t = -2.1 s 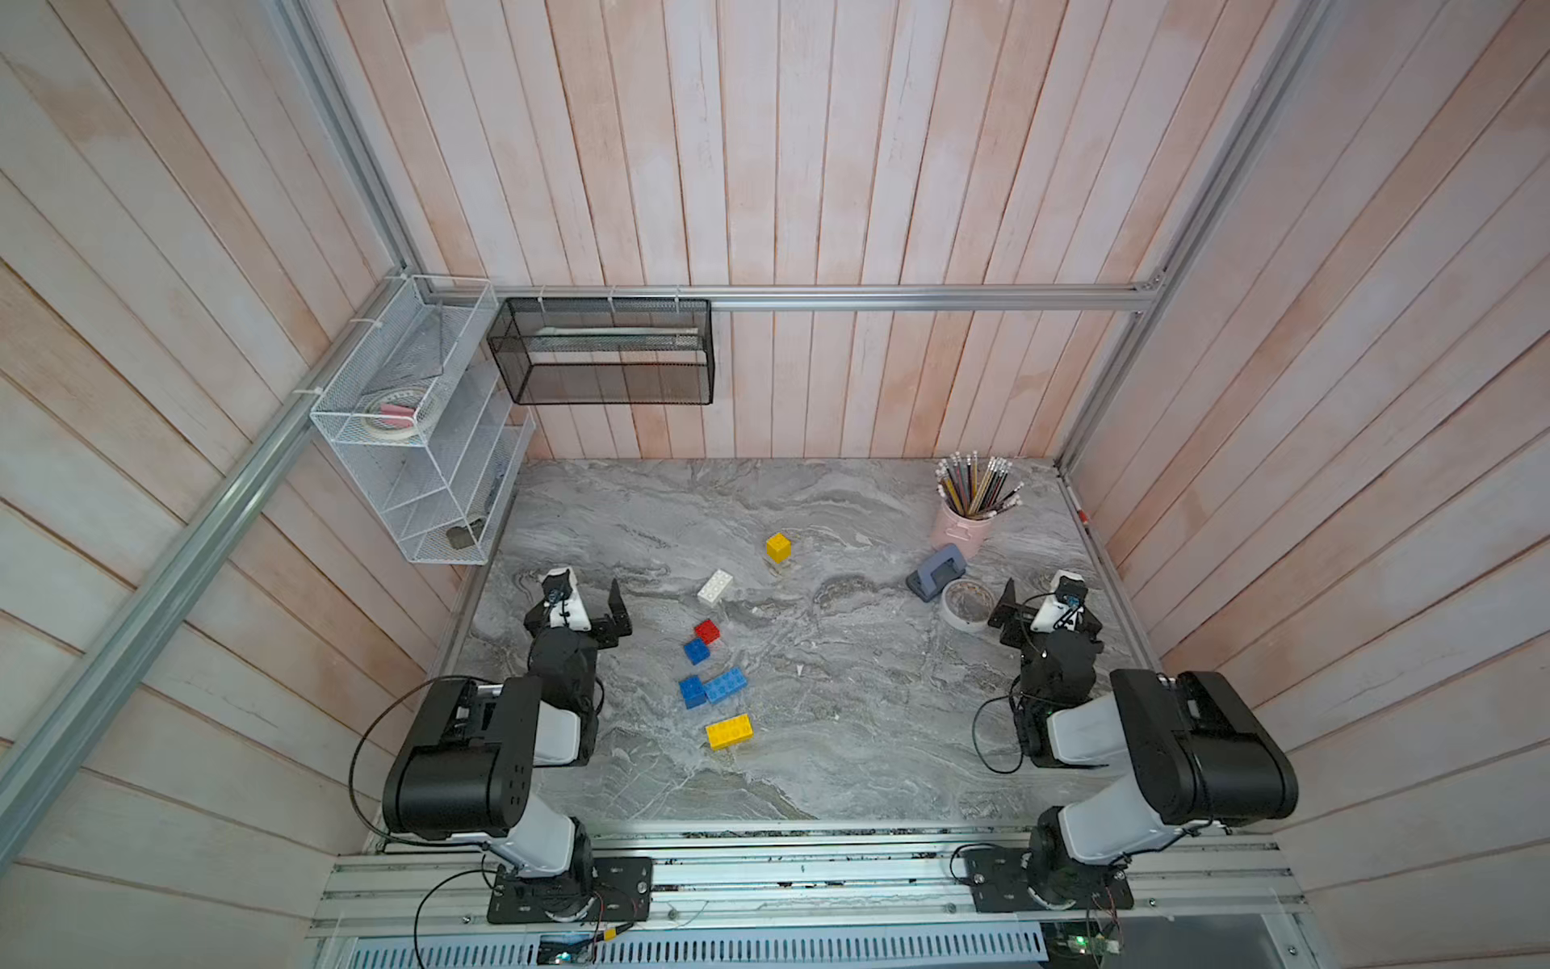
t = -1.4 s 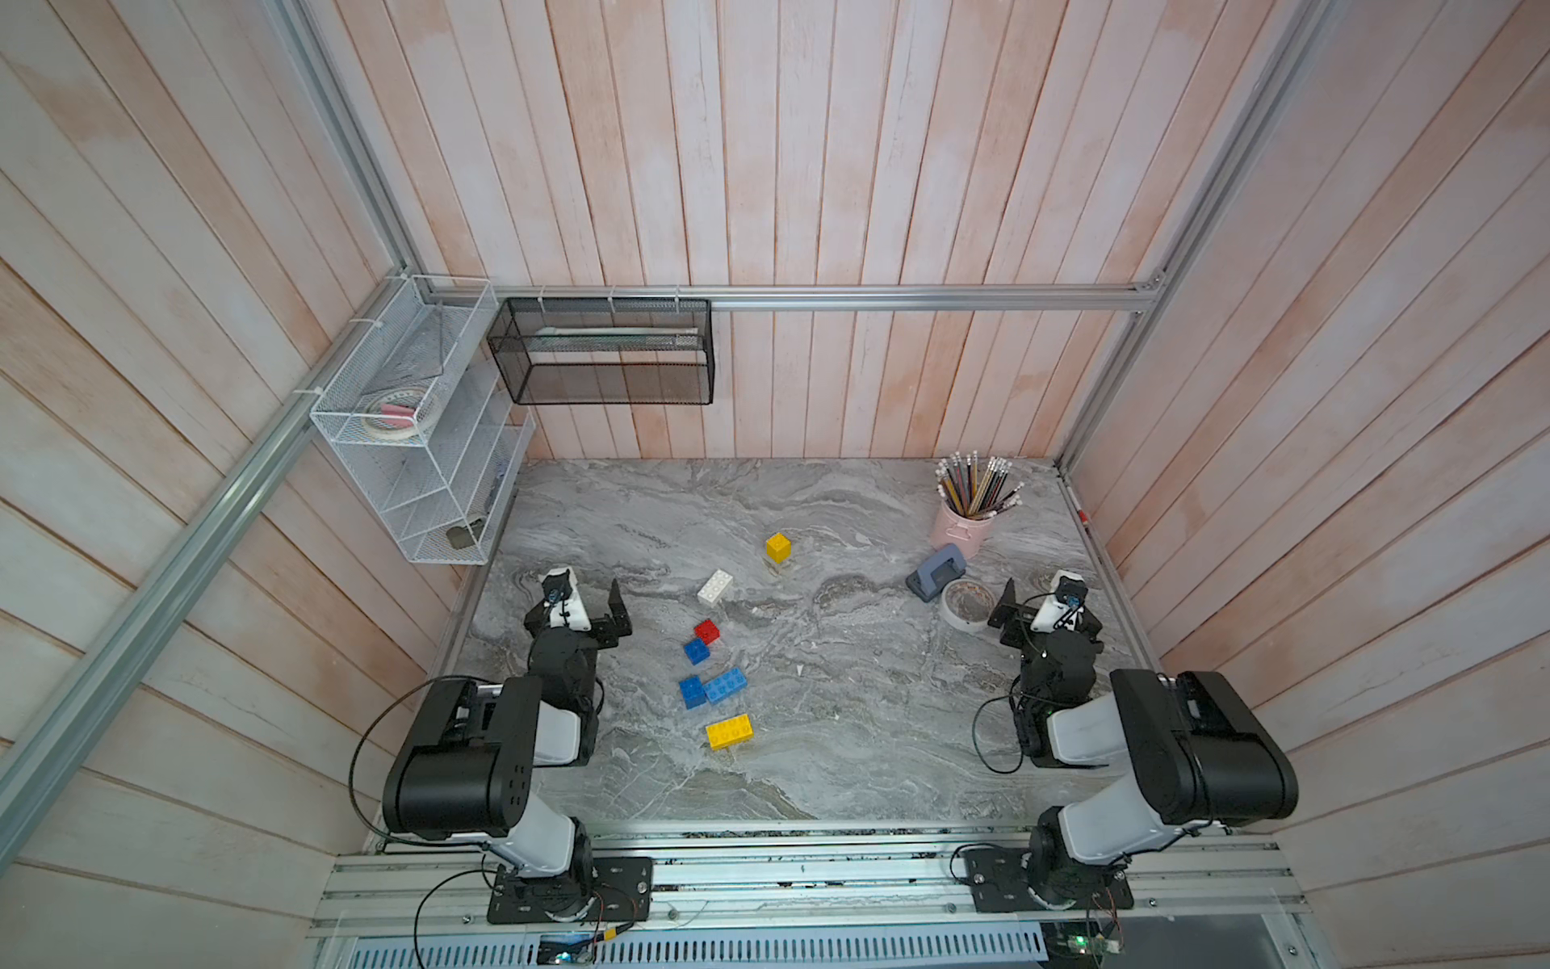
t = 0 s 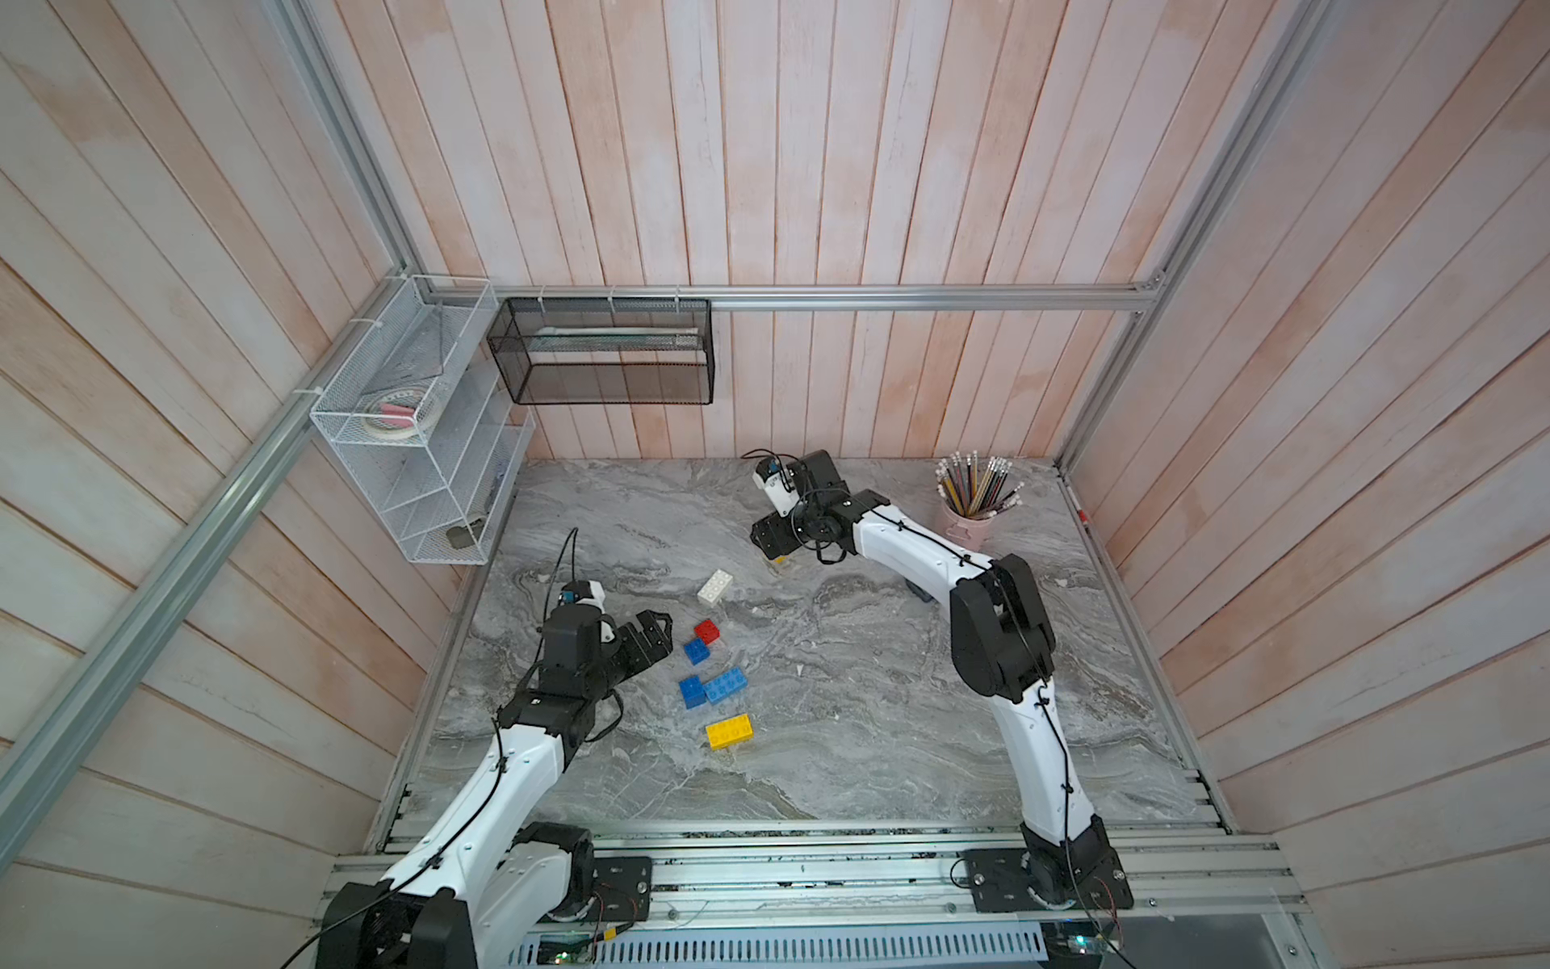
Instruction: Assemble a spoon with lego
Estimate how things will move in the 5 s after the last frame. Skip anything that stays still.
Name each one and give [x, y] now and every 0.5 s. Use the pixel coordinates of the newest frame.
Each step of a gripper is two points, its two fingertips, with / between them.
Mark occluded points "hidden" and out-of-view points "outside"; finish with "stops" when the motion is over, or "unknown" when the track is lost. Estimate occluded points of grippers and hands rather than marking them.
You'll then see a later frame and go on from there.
small yellow square brick: [777, 547] hidden hidden hidden hidden hidden [714, 613] hidden hidden hidden hidden
robot's left gripper: [623, 645]/[669, 619] [640, 679]/[678, 653] [658, 694]/[688, 672] [670, 693]/[697, 674] [674, 693]/[704, 673] [622, 669]/[665, 637] [586, 654]/[632, 621] stops
robot's right gripper: [750, 538]/[783, 517] [757, 557]/[787, 536] [762, 552]/[782, 538] [759, 556]/[778, 544] [762, 558]/[775, 550] [757, 585]/[770, 574] [690, 664]/[708, 658] [670, 684]/[689, 679] stops

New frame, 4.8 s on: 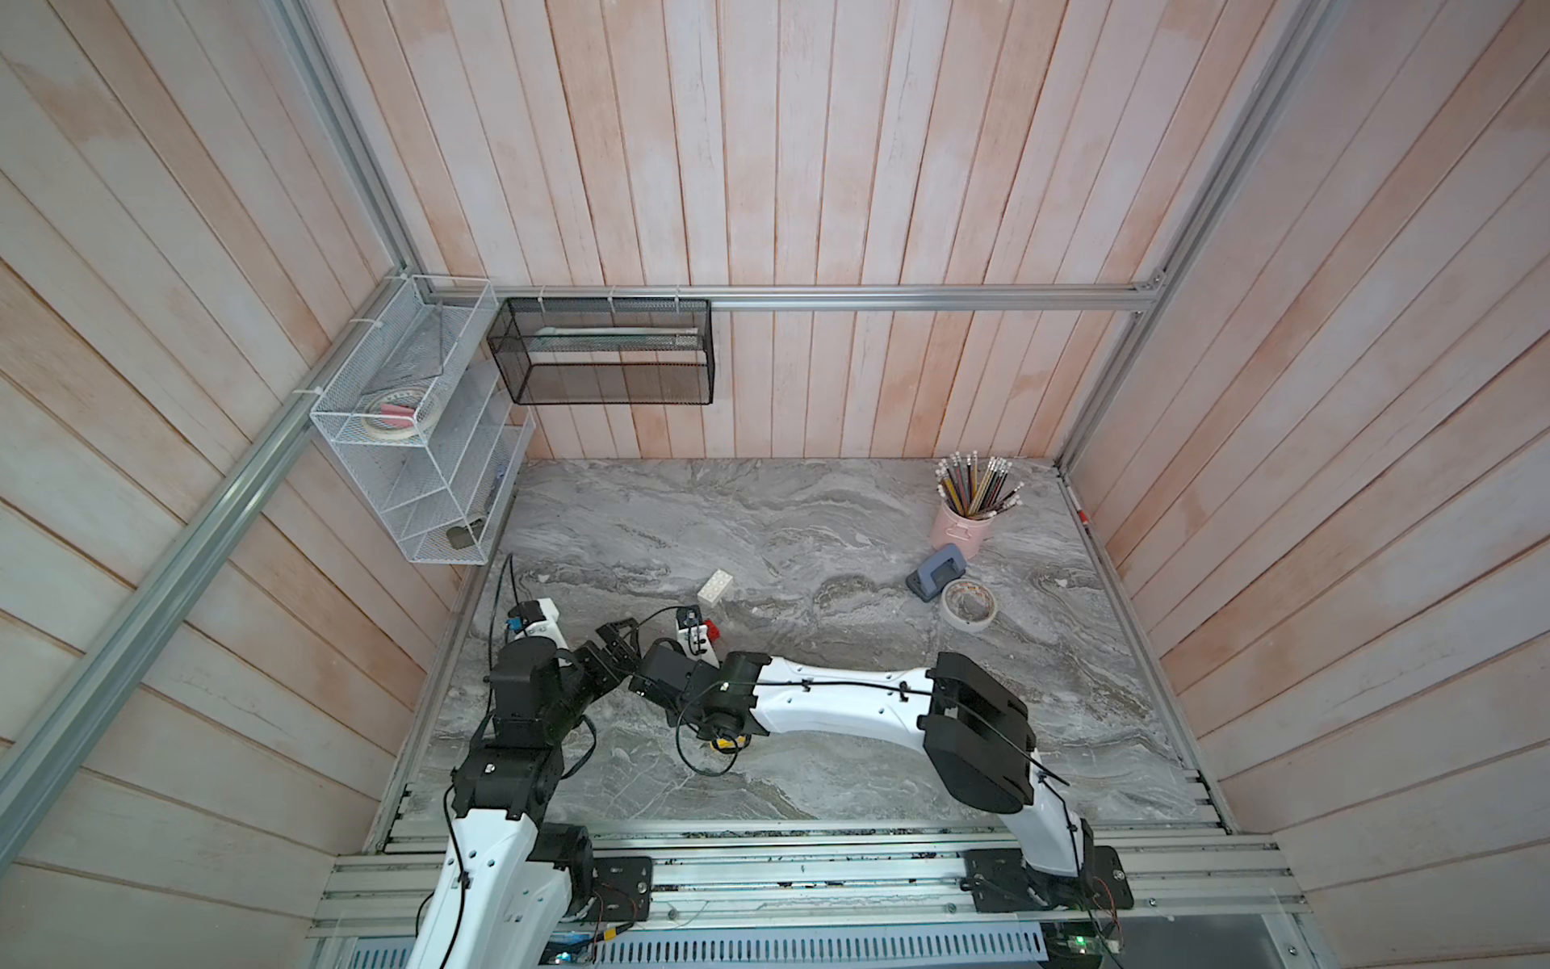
robot's left gripper: [589, 655]/[635, 623] [589, 654]/[635, 623] [589, 654]/[635, 623] [590, 654]/[635, 623] [590, 655]/[635, 624] [591, 656]/[636, 625] [594, 656]/[639, 625] [594, 655]/[639, 625] [620, 644]/[664, 625] [648, 653]/[693, 642] [651, 663]/[696, 650]
robot's right gripper: [680, 686]/[700, 681] [679, 686]/[699, 681] [681, 686]/[701, 681] [684, 688]/[704, 682] [686, 691]/[705, 685] [685, 694]/[705, 687] [687, 699]/[706, 692] [707, 696]/[727, 690] [795, 651]/[816, 650] [814, 655]/[834, 656] [801, 658]/[837, 661]

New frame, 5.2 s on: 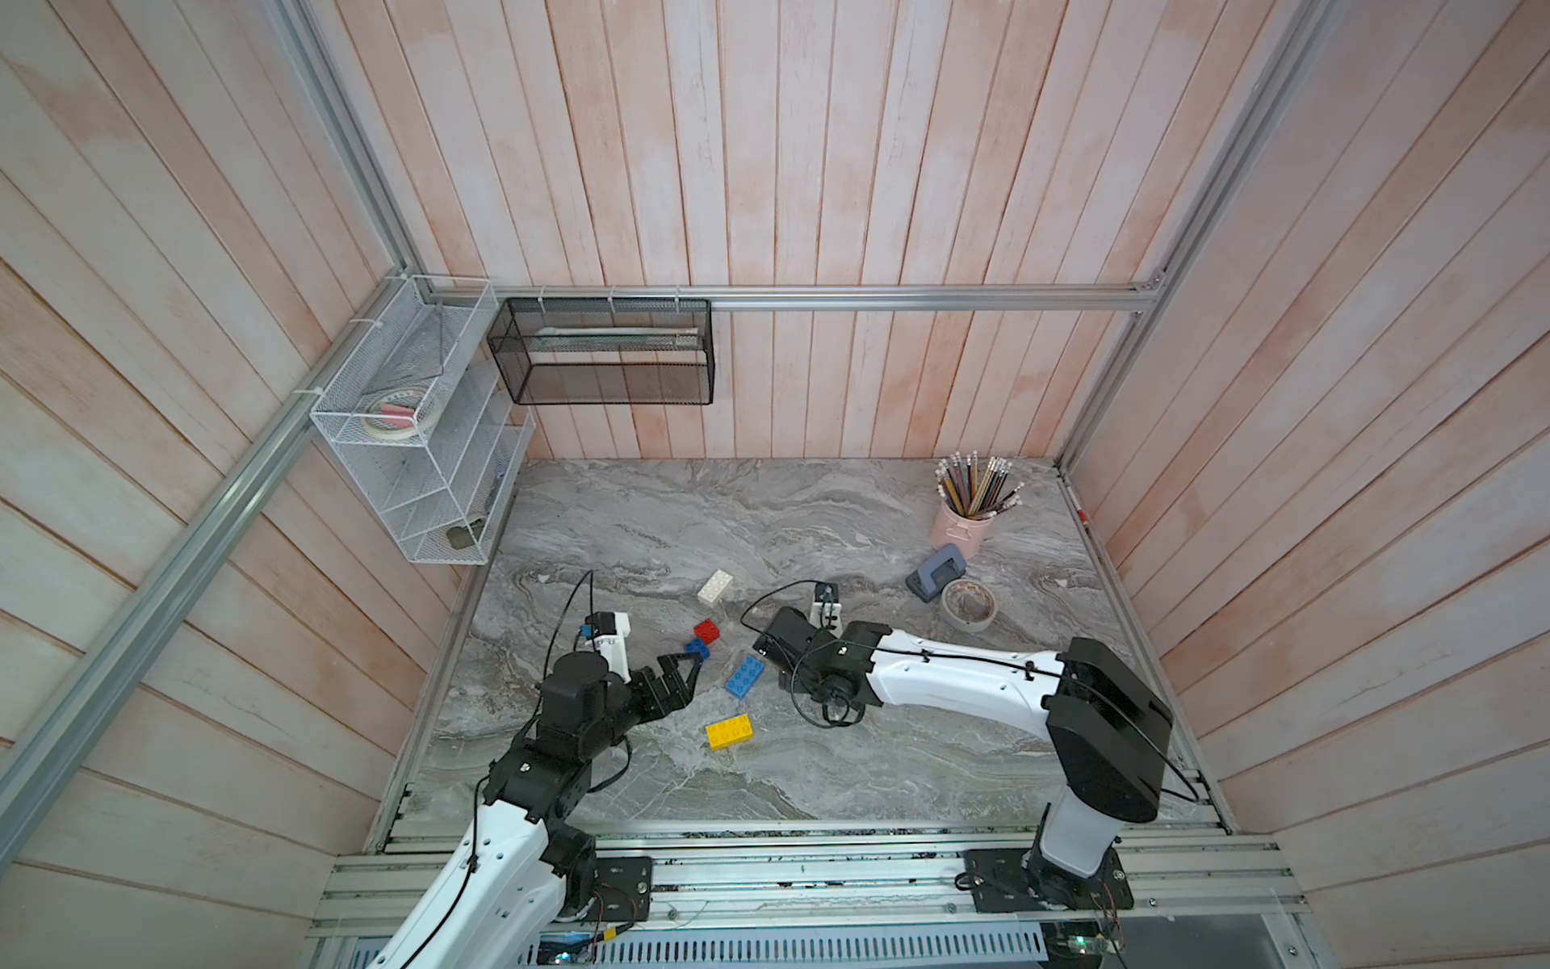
long yellow brick: [729, 729] hidden hidden hidden hidden hidden hidden hidden [825, 652] stops
robot's left gripper: [655, 672]/[700, 657] [695, 738]/[750, 727] [697, 748]/[757, 735] [706, 736]/[765, 725] [707, 733]/[749, 729] [707, 716]/[750, 717] [771, 621]/[815, 631] [813, 621]/[853, 636] [811, 641]/[851, 655] stops
robot's right gripper: [793, 659]/[839, 661] [842, 616]/[903, 617] [839, 648]/[896, 641] [844, 656]/[898, 646] [846, 663]/[899, 652] [852, 653]/[905, 645] [880, 654]/[931, 654] [880, 662]/[931, 664] [875, 670]/[924, 671] stops

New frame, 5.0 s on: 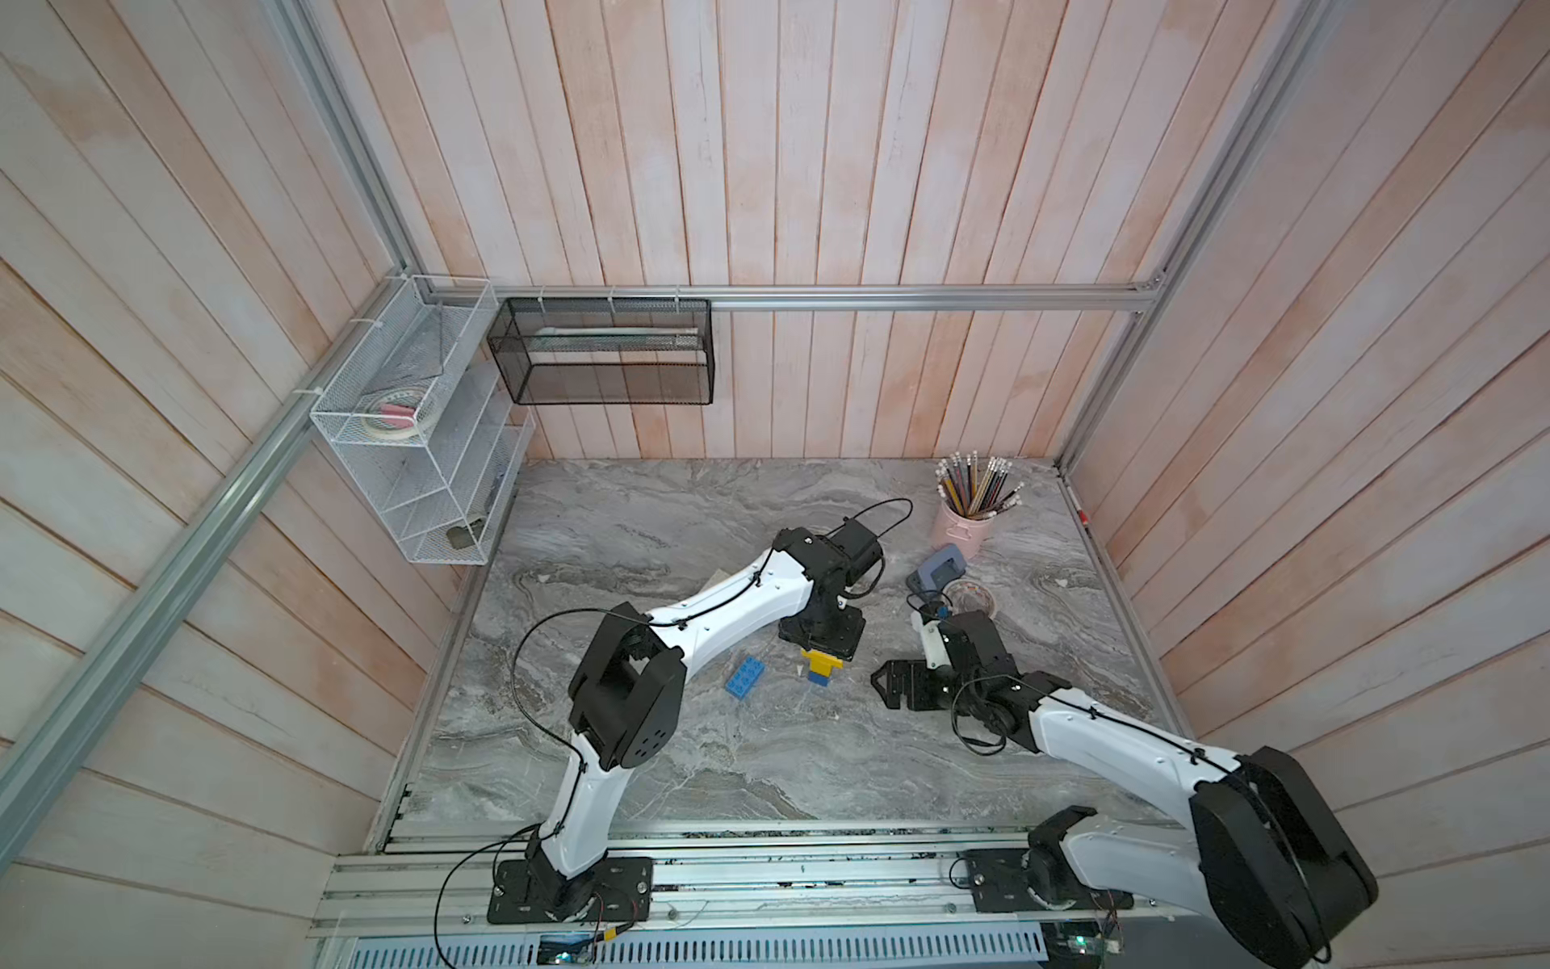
robot's left gripper: [809, 642]/[847, 655] [809, 642]/[847, 656] [809, 642]/[847, 658] [804, 644]/[846, 664] [798, 634]/[853, 660] [715, 580]/[777, 583] [641, 623]/[698, 609] [622, 614]/[679, 598] [621, 618]/[679, 604] [616, 621]/[675, 608] [612, 628]/[671, 615]
robot's right gripper: [873, 678]/[922, 676] [873, 678]/[921, 676] [873, 677]/[921, 676] [873, 677]/[921, 676] [873, 678]/[921, 677] [863, 675]/[912, 667] [725, 705]/[772, 663] [714, 699]/[755, 655] [713, 712]/[751, 682] [714, 710]/[755, 689] [711, 687]/[740, 671]

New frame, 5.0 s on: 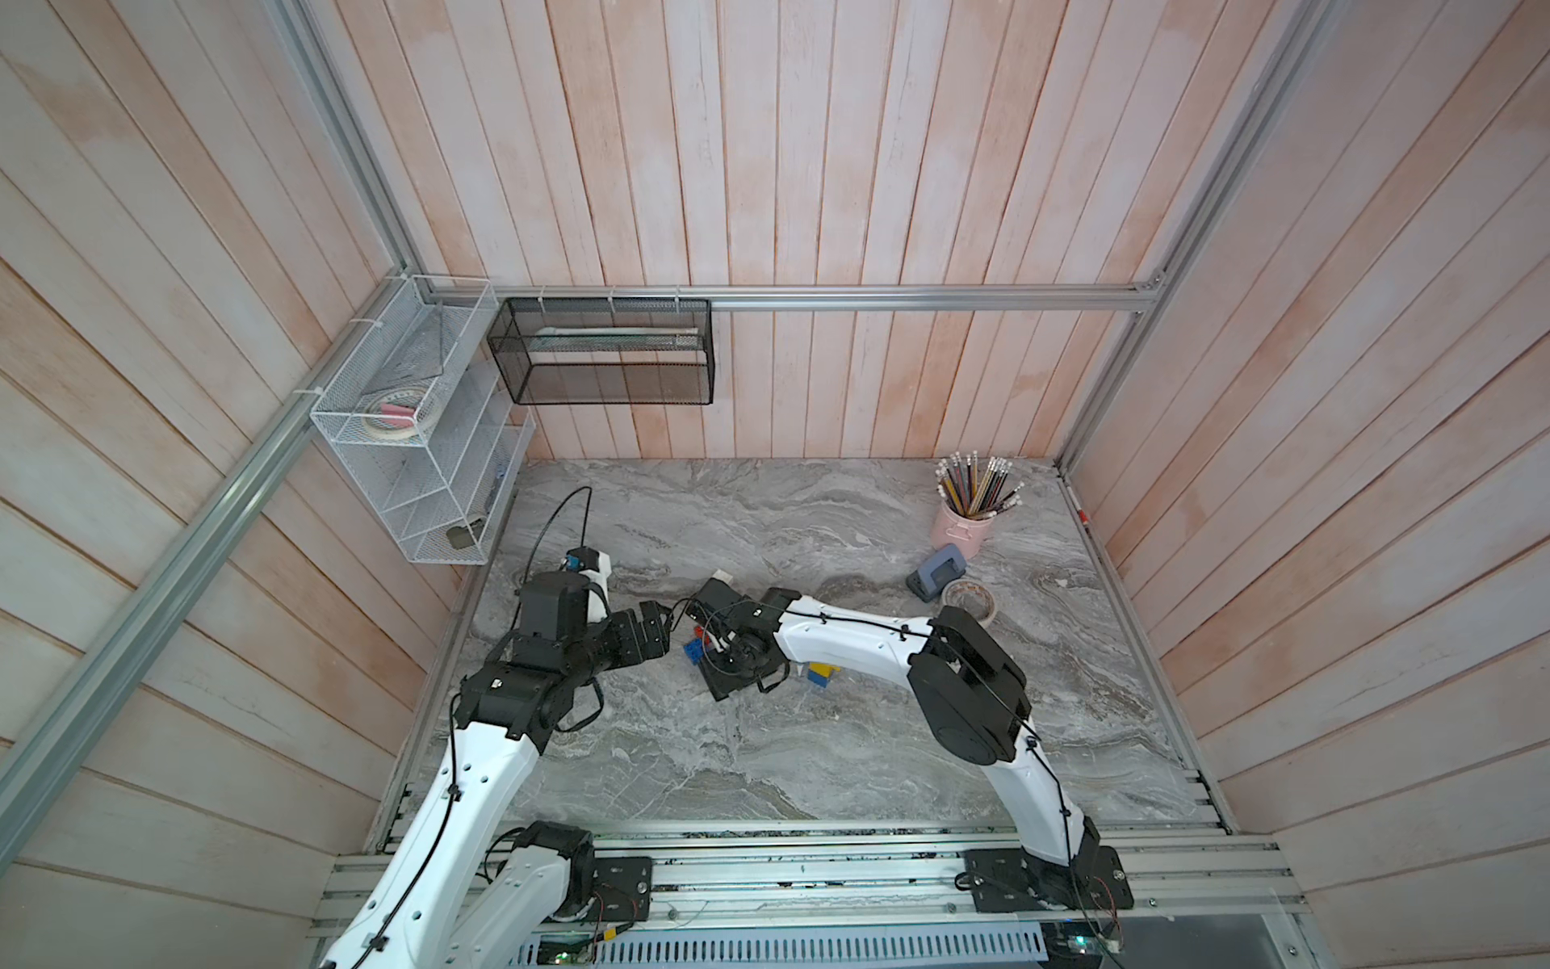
robot's left gripper: [612, 628]/[671, 615] [612, 629]/[671, 617] [613, 630]/[672, 617] [613, 631]/[672, 618] [630, 629]/[682, 613] [701, 643]/[747, 635] stops
robot's right gripper: [709, 688]/[740, 672] [711, 675]/[733, 662] [713, 664]/[740, 650] [717, 661]/[732, 652] [726, 639]/[743, 628] [807, 629]/[822, 616] [806, 629]/[820, 615] [818, 640]/[831, 625] stops

